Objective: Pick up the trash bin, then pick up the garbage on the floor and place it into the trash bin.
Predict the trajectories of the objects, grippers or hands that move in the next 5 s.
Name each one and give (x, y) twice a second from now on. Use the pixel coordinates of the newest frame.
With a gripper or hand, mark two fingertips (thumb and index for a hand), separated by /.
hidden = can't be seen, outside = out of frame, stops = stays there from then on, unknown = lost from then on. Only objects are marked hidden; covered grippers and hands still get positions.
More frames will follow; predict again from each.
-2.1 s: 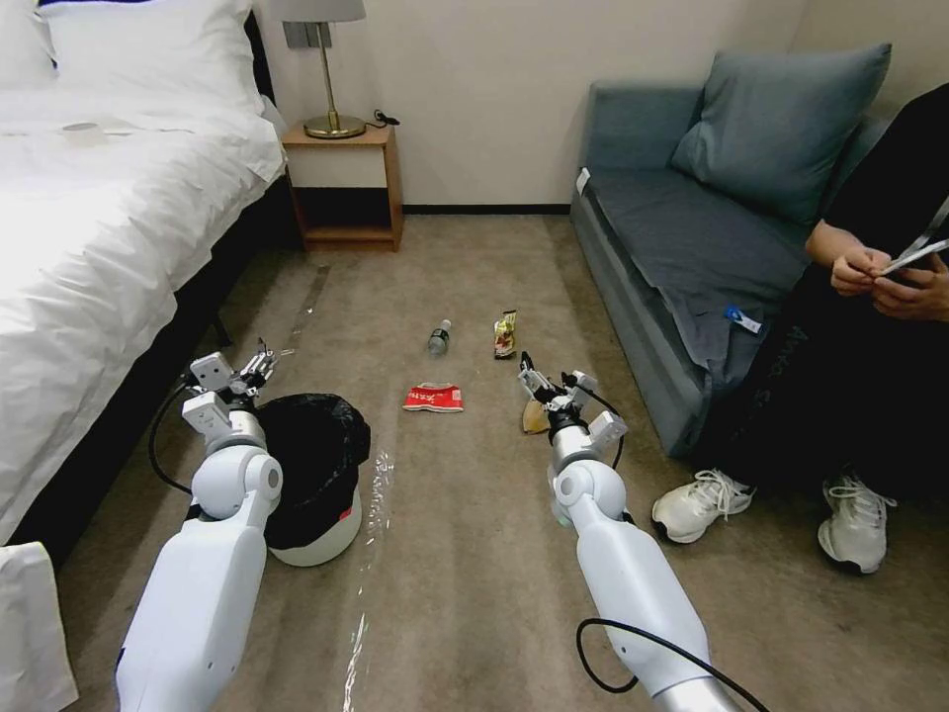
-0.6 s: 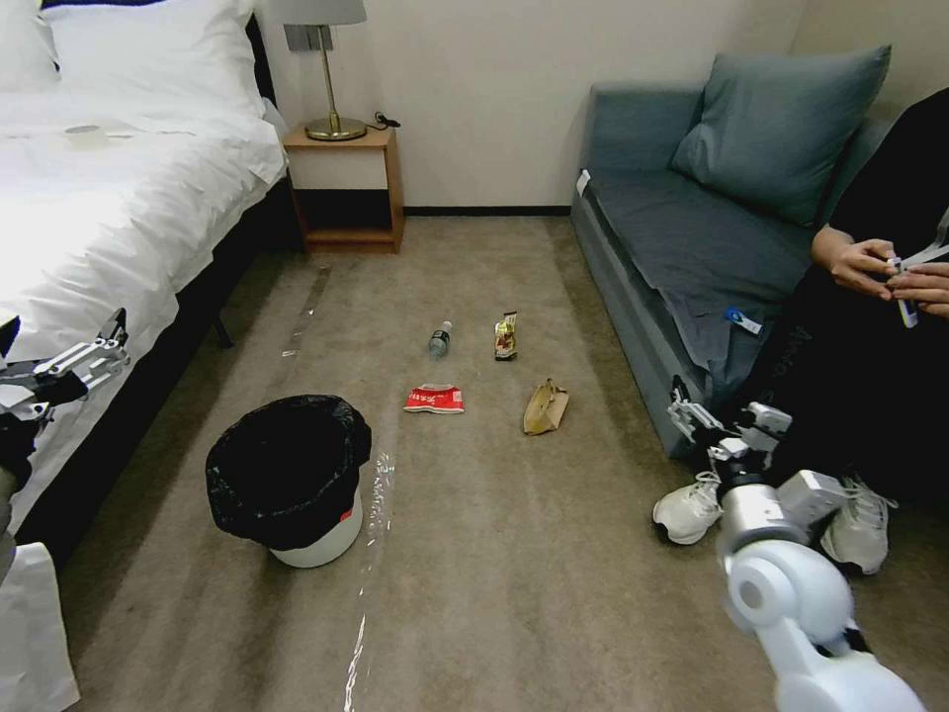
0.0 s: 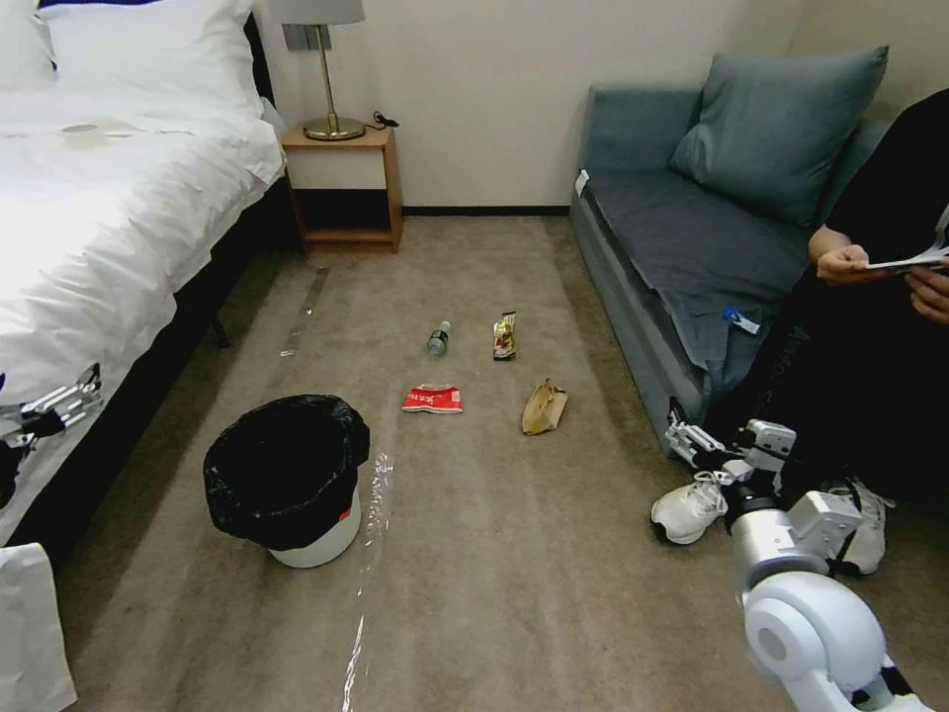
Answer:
white trash bin with black liner: (289, 481) (289, 481) (289, 481) (289, 481) (289, 481) (289, 481) (289, 481) (289, 481) (291, 479) (296, 471) (299, 456)
white badge holder on lanyard: (908, 264) (904, 291) (909, 297) (922, 303) (922, 286) (929, 298) (933, 312) (918, 306) (905, 305) stops
hand on the left: (867, 263)/(885, 271) (913, 252)/(902, 273) (908, 258)/(896, 274) (904, 266)/(888, 285) (899, 265)/(888, 280) stops
hand on the right: (942, 260)/(910, 270) (921, 260)/(904, 276) (911, 267)/(895, 280) (912, 271)/(891, 286) (943, 273)/(922, 283) (938, 285)/(915, 295) (932, 280)/(912, 296) (932, 278)/(924, 302) stops
robot's left gripper: (8, 371)/(107, 357) outside/(70, 426) (75, 427)/(150, 417) (111, 421)/(181, 414) (191, 428)/(252, 429) (161, 425)/(225, 426) (168, 433)/(230, 432) (194, 439)/(251, 438) (214, 444)/(261, 441) (237, 442)/(256, 441) (238, 433)/(243, 433)
robot's right gripper: (751, 411)/(680, 395) (728, 431)/(661, 415) (731, 435)/(664, 418) (728, 436)/(663, 419) (730, 443)/(666, 425) (713, 442)/(651, 424) stops

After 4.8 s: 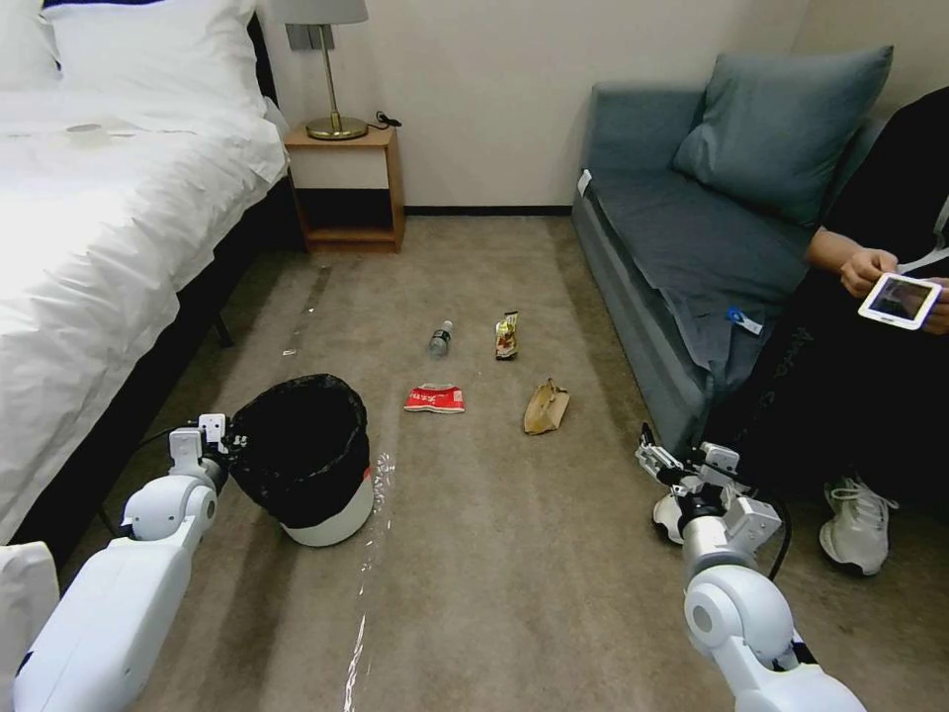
white trash bin with black liner: (301, 460) (295, 451) (282, 435) (269, 418) (257, 402) stops
brown paper bag: (544, 406) (544, 406) (544, 406) (544, 406) (544, 406) (544, 406) (545, 408) (549, 419) (551, 430) (555, 445) (559, 467)
red and white wrapper: (433, 398) (433, 398) (433, 398) (433, 398) (433, 398) (433, 398) (433, 400) (434, 410) (434, 420) (434, 434) (432, 454)
white badge holder on lanyard: (900, 301) (903, 298) (904, 297) (905, 295) (906, 294) (904, 293) (905, 295) (914, 309) (919, 322) (934, 346) (945, 375)
hand on the left: (894, 267)/(882, 277) (896, 267)/(884, 277) (895, 267)/(883, 277) (894, 266)/(882, 277) (893, 266)/(881, 277) (894, 266)/(882, 277) (899, 268)/(885, 278) (919, 278)/(899, 289) (938, 289)/(911, 299) (947, 313)/(928, 326) (947, 340)/(942, 355)
robot's left gripper: (236, 439)/(245, 438) (235, 423)/(240, 423) (230, 367)/(235, 367) (227, 355)/(231, 356) (204, 353)/(208, 353) stops
robot's right gripper: (705, 445)/(646, 426) (719, 443)/(658, 425) (712, 446)/(652, 431) (688, 471)/(628, 465) (667, 481)/(608, 476) (661, 483)/(604, 478) (656, 485)/(599, 480) (652, 487)/(596, 482) (650, 492)/(593, 487) (648, 497)/(591, 492) (649, 503)/(592, 498)

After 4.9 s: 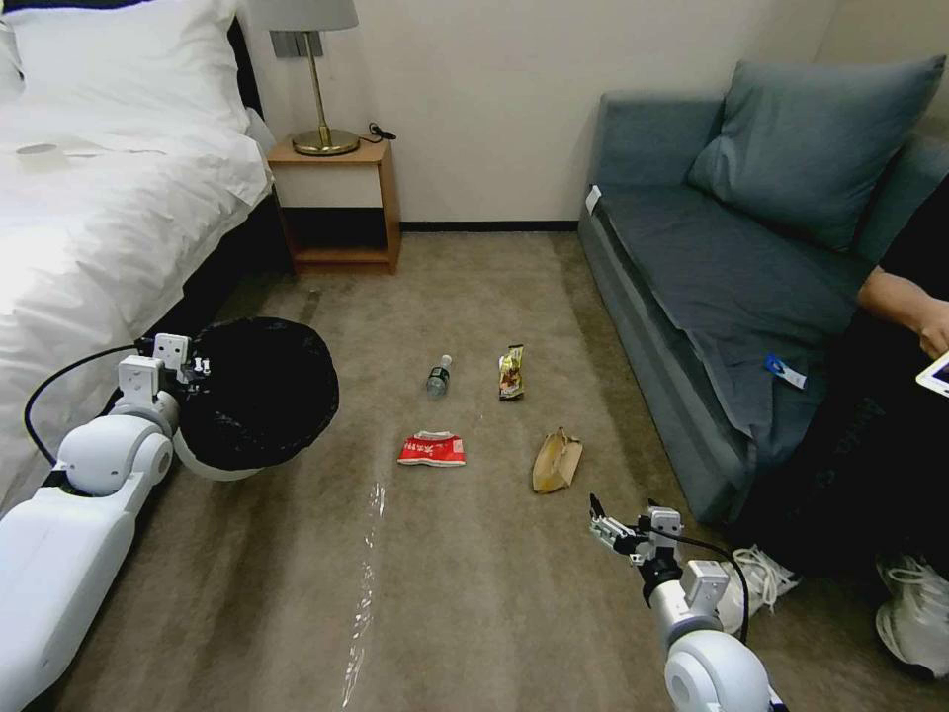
white trash bin with black liner: (255, 398) (254, 399) (255, 395) (249, 395) (244, 394) (222, 381) (205, 386) (208, 402) (209, 408) (239, 409) (268, 411)
brown paper bag: (558, 461) (565, 488) (569, 516) (576, 549) (581, 570) (581, 573) (581, 573) (581, 573) (581, 573) (571, 565) (561, 558)
red and white wrapper: (432, 449) (433, 473) (432, 500) (430, 529) (429, 548) stops
robot's left gripper: (200, 350)/(204, 351) (198, 350)/(203, 351) (199, 348)/(203, 348) (194, 349)/(198, 350) (188, 347)/(192, 348) (168, 342)/(173, 342) (124, 331)/(130, 331) (137, 352)/(142, 353) (138, 359)/(143, 360) (177, 359)/(182, 359) (207, 365)/(212, 365)
robot's right gripper: (650, 501)/(593, 497) (645, 505)/(588, 501) (643, 507)/(587, 503) (639, 512)/(583, 508) (629, 523)/(573, 519) (623, 548)/(568, 549) (637, 578)/(583, 586) (605, 569)/(555, 576) (584, 564)/(536, 570) (589, 573)/(547, 579) (566, 558)/(551, 560)

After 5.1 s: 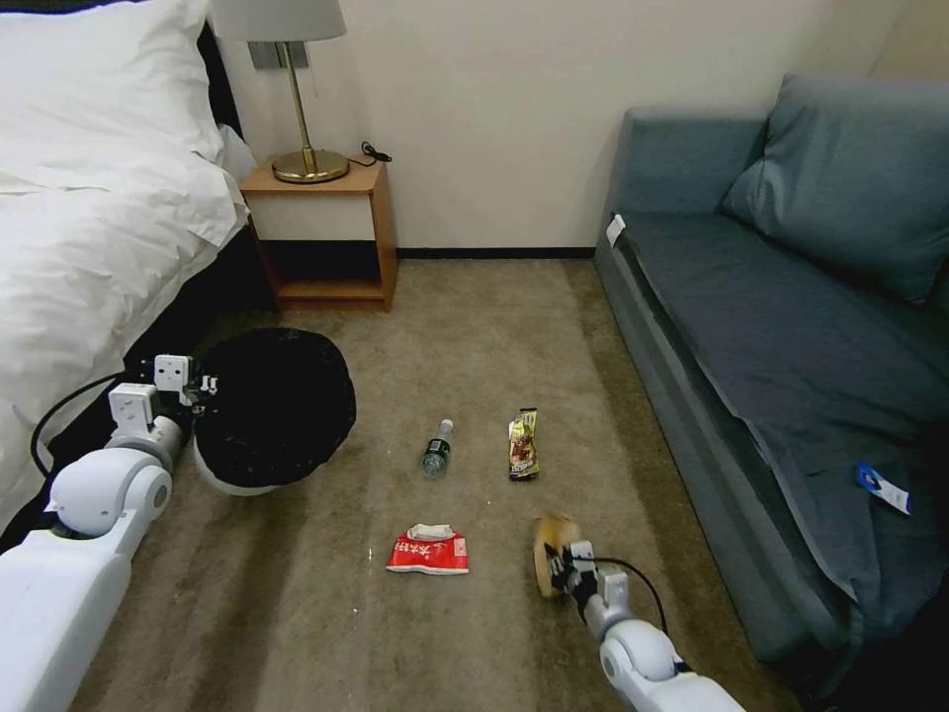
white trash bin with black liner: (274, 411) (292, 412) (309, 413) (326, 414) (330, 404) (333, 399) (332, 400) (328, 409) (339, 411) (337, 413) (333, 417)
brown paper bag: (559, 556) (502, 490) (444, 424) (387, 357) (337, 374) hidden hidden (339, 423) (349, 426) (346, 428) (343, 432)
robot's left gripper: (210, 367)/(214, 367) (232, 374)/(236, 374) (261, 380)/(265, 380) (269, 375)/(272, 375) (272, 365)/(276, 365) (270, 359)/(274, 358) (277, 362)/(281, 361) (272, 370)/(276, 370) (287, 371)/(290, 371) stops
robot's right gripper: (558, 548)/(547, 550) (501, 477)/(501, 477) (458, 405)/(457, 405) (390, 348)/(390, 348) (329, 369)/(329, 369) (340, 377)/(323, 380) (363, 370)/(319, 376) (480, 410)/(432, 418) (511, 478)/(464, 493) (484, 513)/(439, 535) (459, 531)/(421, 562)

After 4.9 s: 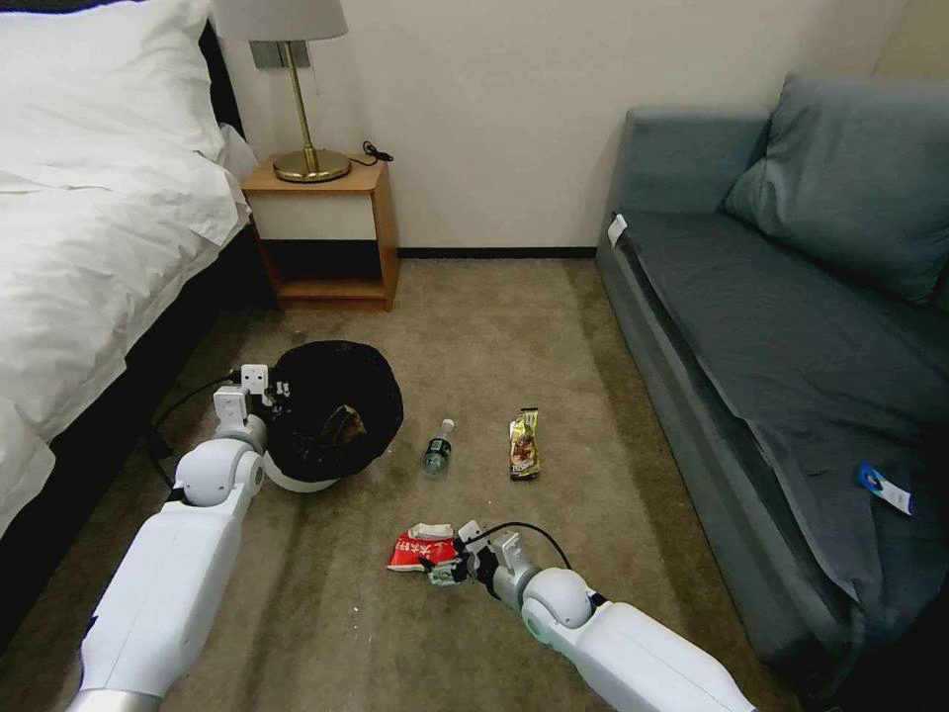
white trash bin with black liner: (332, 415) (335, 424) (338, 424) (340, 424) (342, 423) (346, 422) (351, 417) (353, 415) (360, 414) stops
brown paper bag: (342, 430) (346, 438) (347, 438) (348, 438) (351, 438) (354, 436) (359, 432) (360, 430) (364, 428) (370, 425) (372, 428)
red and white wrapper: (429, 550) (429, 550) (423, 553) (417, 556) (422, 547) (431, 520) (444, 447) (444, 403) (402, 379) (378, 388) (376, 425)
robot's left gripper: (281, 375)/(284, 375) (286, 383)/(290, 383) (288, 384)/(292, 384) (292, 383)/(295, 383) (293, 384)/(297, 384) (299, 382)/(302, 382) (300, 374)/(304, 374) (305, 372)/(308, 372) (307, 371)/(311, 371) (322, 367)/(326, 367) (318, 370)/(322, 370)
robot's right gripper: (460, 530)/(420, 559) (460, 520)/(427, 552) (460, 529)/(435, 558) (451, 548)/(443, 559) (448, 553)/(448, 553) (461, 522)/(461, 522) (471, 450)/(471, 450) (481, 393)/(480, 393) (441, 381)/(441, 381) (409, 390)/(409, 390) (425, 380)/(406, 394)

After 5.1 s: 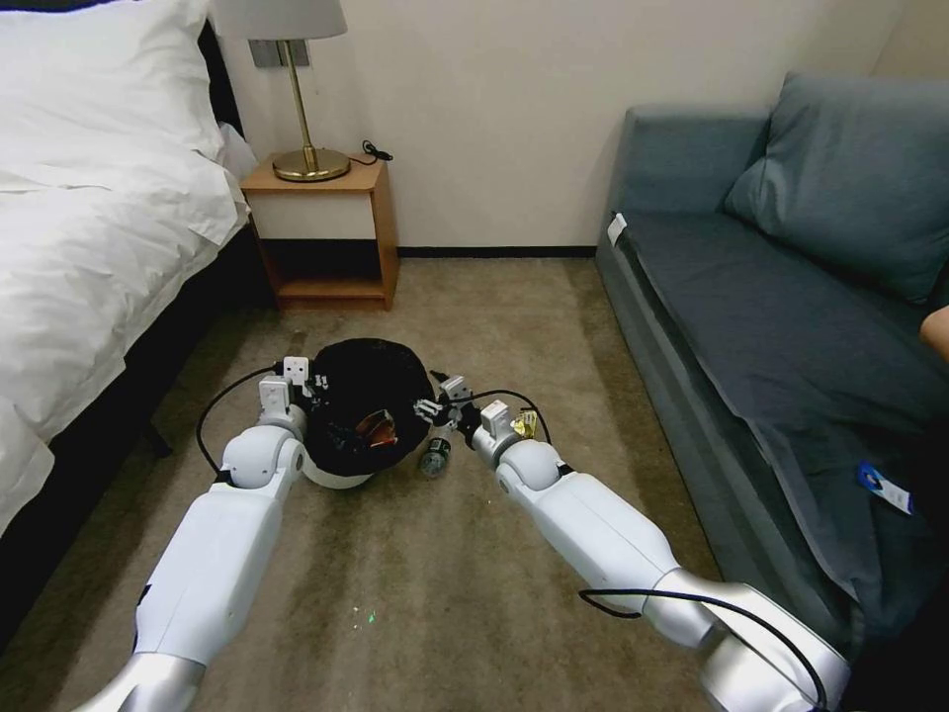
white trash bin with black liner: (366, 412) (357, 403) (341, 406) (332, 412) (332, 420) stops
brown paper bag: (372, 429) (363, 420) (347, 424) (341, 430) (342, 436) (337, 441) (338, 435) stops
red and white wrapper: (377, 433) (368, 424) (353, 429) (347, 435) stops
robot's left gripper: (319, 370)/(322, 370) (306, 361)/(310, 361) (288, 365)/(291, 365) (281, 369)/(284, 369) (279, 377)/(283, 377) (275, 383)/(279, 383) (274, 378)/(278, 378) stops
robot's right gripper: (431, 375)/(406, 391) (493, 367)/(447, 380) (537, 402)/(493, 415) (555, 410)/(511, 421) (560, 417)/(516, 429) (561, 422)/(518, 435) (562, 423)/(519, 436) (559, 424)/(517, 438) (558, 427)/(516, 440) stops

